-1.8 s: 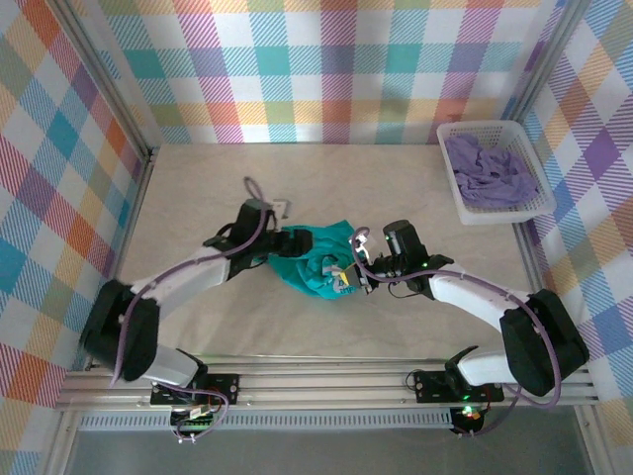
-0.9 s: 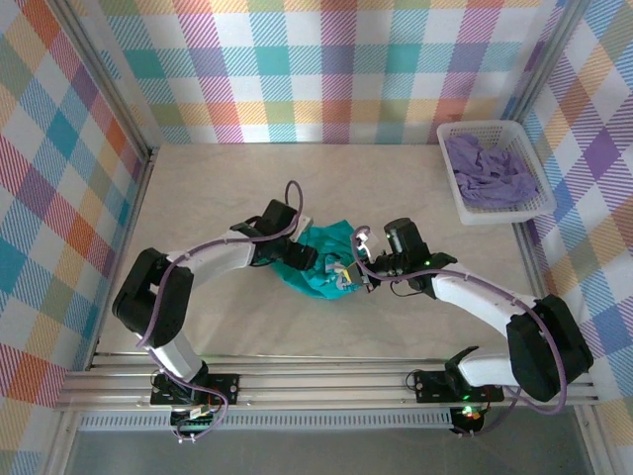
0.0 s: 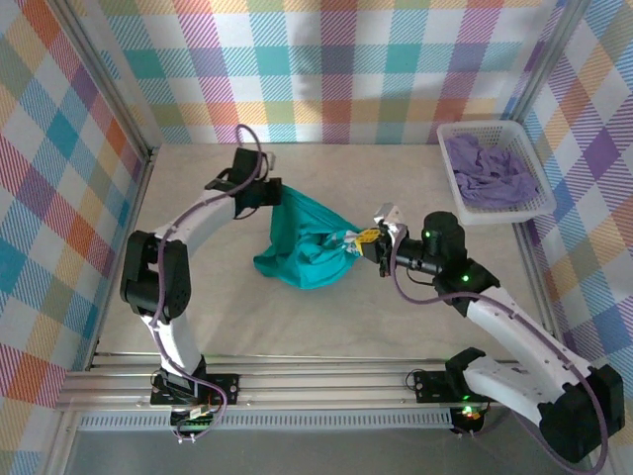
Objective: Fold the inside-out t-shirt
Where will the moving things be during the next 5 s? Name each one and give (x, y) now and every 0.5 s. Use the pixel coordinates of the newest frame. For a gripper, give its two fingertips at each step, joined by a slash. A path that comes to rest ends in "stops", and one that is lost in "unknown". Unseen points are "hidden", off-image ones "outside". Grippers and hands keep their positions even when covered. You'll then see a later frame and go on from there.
teal t-shirt: (306, 241) (301, 252) (303, 255) (310, 254) (318, 245) (312, 233) (311, 237) (312, 240) (317, 243) (320, 236) (320, 211)
robot's left gripper: (275, 191)/(275, 191) (254, 206)/(265, 203) (276, 246)/(300, 247) (306, 242)/(318, 245) (313, 208)/(313, 208) (306, 190)/(306, 190) (309, 195)/(309, 195) (291, 191)/(291, 191) (273, 226)/(293, 227) (307, 228)/(308, 228) (296, 184)/(296, 184)
robot's right gripper: (356, 240)/(356, 239) (354, 264)/(355, 263) (351, 259)/(352, 259) (353, 259)/(353, 258) (357, 254)/(358, 253) (361, 245)/(368, 240) (325, 248)/(341, 230) (325, 218)/(326, 217) (324, 211)/(325, 211) (328, 209)/(329, 209) (358, 192)/(359, 191)

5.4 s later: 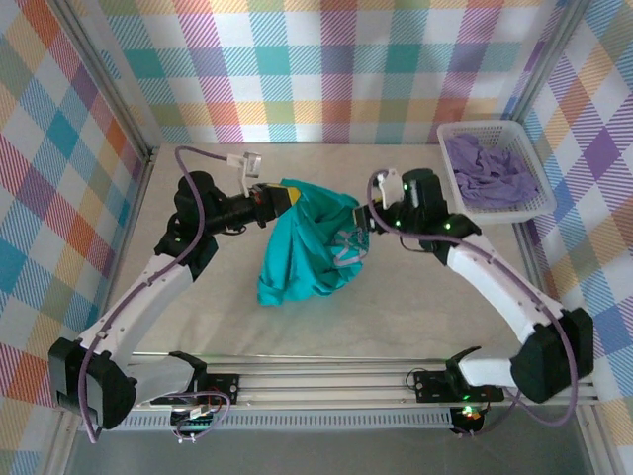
teal t-shirt: (311, 241) (306, 243) (304, 247) (304, 253) (304, 258) (306, 258) (307, 250) (321, 230) (347, 220) (357, 225) (353, 230)
robot's left gripper: (298, 190)/(298, 191) (299, 192)/(299, 193) (285, 186)/(285, 186) (245, 192)/(245, 192) (250, 241)/(270, 237) (280, 260)/(296, 259) (288, 247)/(288, 247) (245, 176)/(245, 176) (273, 187)/(273, 187) (246, 262)/(253, 259) (267, 254)/(283, 254)
robot's right gripper: (356, 211)/(370, 204) (328, 244)/(340, 234) (328, 244)/(328, 244) (345, 233)/(345, 233) (338, 233)/(339, 233) (337, 233)/(338, 232) (344, 232)/(344, 231) (363, 192)/(363, 192) (373, 131)/(373, 130) (304, 203)/(305, 202) (293, 199)/(293, 198)

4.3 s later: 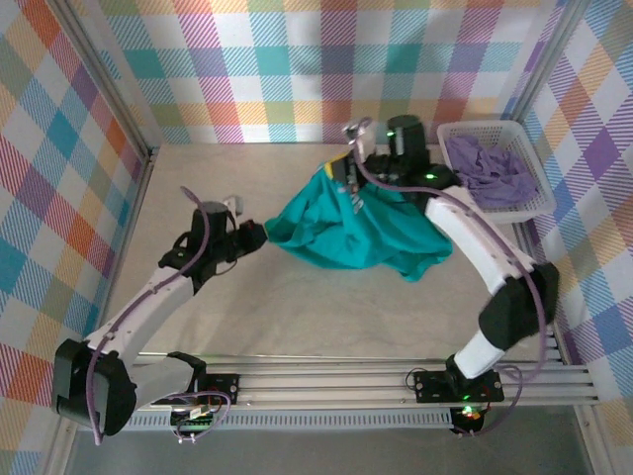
teal t-shirt: (358, 224) (354, 228) (351, 232) (346, 236) (337, 239) (331, 247) (331, 252) (327, 261) stops
robot's left gripper: (263, 231)/(264, 231) (258, 258)/(272, 257) (281, 242)/(297, 243) (302, 233)/(302, 233) (299, 232)/(299, 232) (281, 224)/(281, 224) (287, 206)/(287, 206) (292, 210)/(292, 210) (275, 205)/(275, 205) (250, 221)/(269, 221) (283, 237)/(305, 245)
robot's right gripper: (326, 166)/(327, 166) (295, 205)/(295, 205) (294, 201)/(295, 201) (300, 182)/(306, 180) (318, 253)/(334, 238) (337, 225)/(338, 224) (350, 215)/(351, 215) (322, 254)/(334, 235) (318, 233)/(318, 232) (313, 233)/(313, 232) (313, 226)/(313, 226)

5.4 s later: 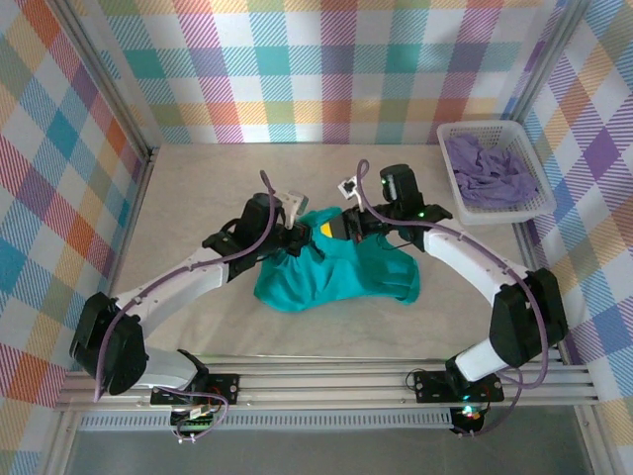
robot's left gripper: (307, 228)/(307, 228) (308, 230)/(308, 230) (307, 231)/(307, 231) (296, 226)/(297, 226) (279, 229)/(293, 233) (287, 227)/(305, 236) (316, 232)/(316, 232) (305, 225)/(305, 225) (307, 223)/(307, 223) (304, 224)/(304, 224) (287, 225)/(300, 227)
robot's right gripper: (323, 229)/(323, 228) (343, 225)/(355, 218) (323, 246)/(330, 236) (336, 232)/(336, 231) (325, 237)/(325, 236) (326, 234)/(326, 234) (345, 230)/(348, 227) (343, 243)/(354, 231) (316, 241)/(320, 234) (313, 231)/(313, 230) (310, 222)/(310, 221)

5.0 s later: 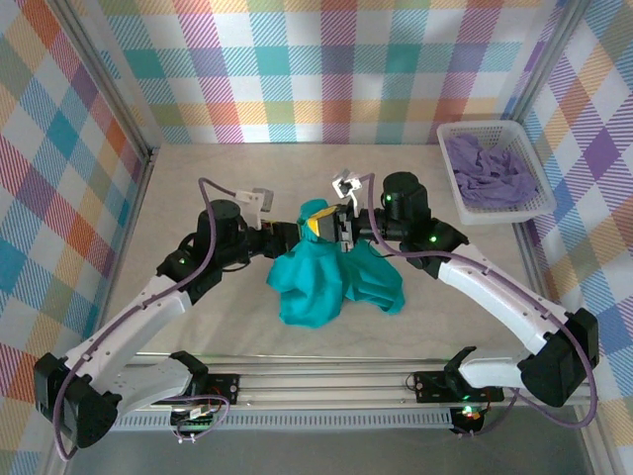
robot's left gripper: (287, 226)/(300, 228) (294, 237)/(303, 240) (286, 235)/(290, 236) (286, 225)/(309, 235) (302, 216)/(303, 217) (304, 224)/(305, 224) (283, 223)/(286, 223) (269, 229)/(289, 234) (308, 232)/(308, 232) stops
robot's right gripper: (310, 221)/(310, 221) (310, 209)/(310, 209) (321, 195)/(321, 195) (314, 199)/(314, 199) (322, 201)/(328, 199) (314, 237)/(324, 228) (320, 231)/(320, 230) (314, 237)/(314, 236) (336, 221)/(339, 219) (335, 239)/(343, 230) (321, 231)/(325, 227)

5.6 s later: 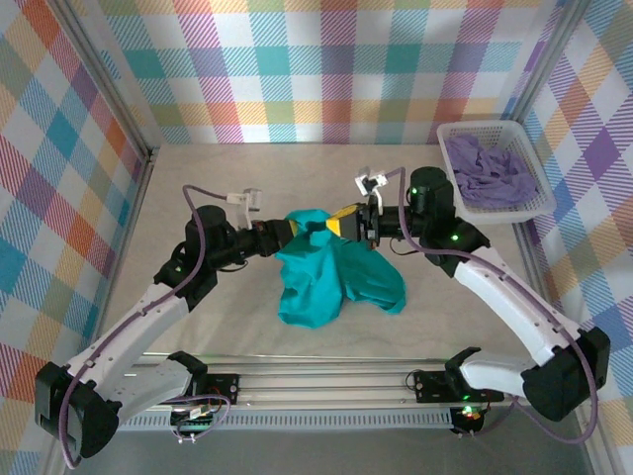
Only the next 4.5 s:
robot's left gripper: (289, 224)/(296, 224) (273, 233)/(300, 240) (304, 230)/(304, 230) (316, 236)/(316, 236) (317, 236)/(317, 237) (311, 234)/(312, 235) (295, 235)/(306, 241) (306, 241)/(306, 241) (301, 244)/(301, 244) (290, 237)/(291, 238)
robot's right gripper: (329, 222)/(329, 222) (319, 220)/(319, 220) (340, 220)/(340, 219) (349, 240)/(357, 230) (318, 260)/(320, 254) (322, 257)/(322, 256) (323, 239)/(323, 238) (316, 242)/(320, 231) (318, 246)/(326, 235) (314, 238)/(314, 237)

